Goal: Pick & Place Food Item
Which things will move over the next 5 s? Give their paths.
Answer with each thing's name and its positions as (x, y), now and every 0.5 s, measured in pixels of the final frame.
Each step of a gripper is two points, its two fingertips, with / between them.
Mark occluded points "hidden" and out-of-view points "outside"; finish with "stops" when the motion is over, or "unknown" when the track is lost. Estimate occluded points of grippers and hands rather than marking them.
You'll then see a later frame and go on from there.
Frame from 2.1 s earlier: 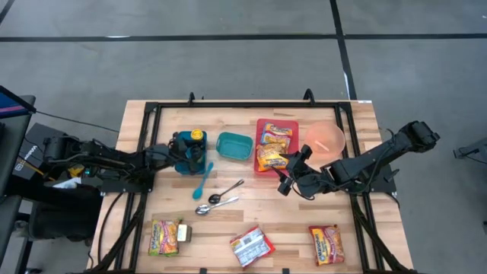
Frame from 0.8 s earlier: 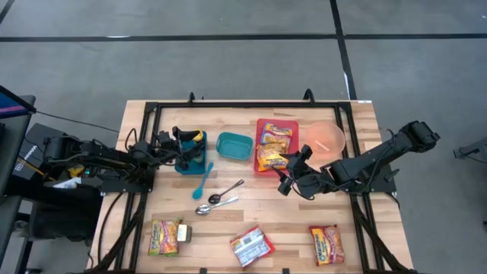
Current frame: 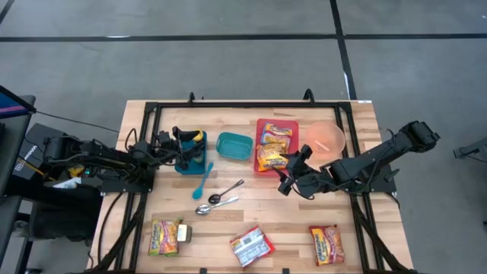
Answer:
robot's left gripper: (200, 132)/(202, 143) (202, 138)/(200, 149) (202, 142)/(199, 154) (215, 153)/(213, 166) (219, 170)/(219, 182) (211, 181)/(213, 192) (210, 192)/(214, 201) (207, 197)/(212, 204) (199, 193)/(204, 198) (197, 197)/(198, 205) (196, 198)/(195, 205)
robot's right gripper: (273, 166)/(280, 155) (271, 174)/(277, 162) (270, 180)/(274, 168) (269, 175)/(274, 163) (271, 175)/(276, 164) stops

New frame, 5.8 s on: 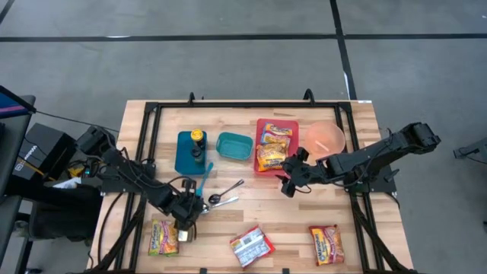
robot's left gripper: (197, 201)/(196, 206) (198, 195)/(197, 198) (192, 197)/(191, 200) (194, 197)/(193, 199) (196, 196)/(196, 199) (198, 194)/(197, 198) (198, 192)/(197, 200) (198, 192)/(197, 198) (198, 190)/(197, 195) (198, 191)/(198, 193) (199, 191)/(199, 192)

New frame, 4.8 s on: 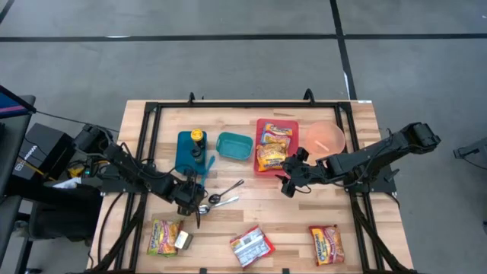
teal plastic spoon: (205, 175) (208, 177) (212, 181) (215, 184) (223, 179) (228, 167) (233, 154) (237, 142) (237, 137) (234, 135) (231, 134)
robot's left gripper: (199, 190)/(198, 191) (200, 193)/(200, 194) (203, 194)/(203, 194) (206, 195)/(206, 195) (211, 195)/(211, 196) (219, 171)/(219, 171) (223, 164)/(223, 164) (232, 158)/(232, 158) (235, 153)/(235, 153) (234, 150)/(234, 150) (233, 145)/(233, 146)
robot's right gripper: (276, 175)/(280, 164) (276, 175)/(280, 164) (276, 175)/(280, 164) (276, 175)/(280, 164) (276, 175)/(280, 164) (276, 175)/(280, 164) (275, 175)/(280, 164) (275, 175)/(280, 164) (275, 173)/(280, 162) (282, 164)/(289, 154) (283, 161)/(290, 151)

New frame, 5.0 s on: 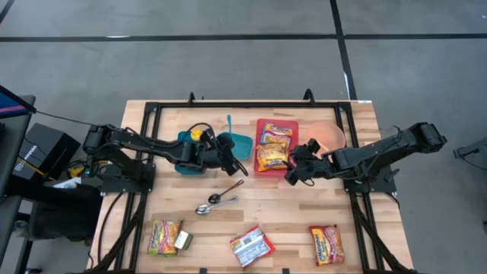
teal plastic spoon: (231, 134) (230, 134) (229, 133) (230, 134) (233, 137) (237, 144) (243, 149) (250, 154) (256, 157) (261, 160) (261, 160)
robot's left gripper: (233, 145)/(233, 146) (231, 147)/(231, 147) (230, 145)/(230, 145) (232, 144)/(232, 144) (234, 149)/(234, 149) (235, 160)/(235, 160) (232, 161)/(232, 161) (239, 169)/(239, 169) (244, 169)/(244, 169) (248, 172)/(248, 172) (248, 171)/(248, 172)
robot's right gripper: (283, 161)/(290, 151) (283, 161)/(290, 151) (284, 161)/(291, 151) (284, 161)/(291, 151) (284, 161)/(291, 151) (284, 157)/(292, 148) (279, 141)/(287, 134) (272, 137)/(274, 134) (272, 140)/(275, 138) (272, 146)/(275, 144) (273, 147)/(274, 146)

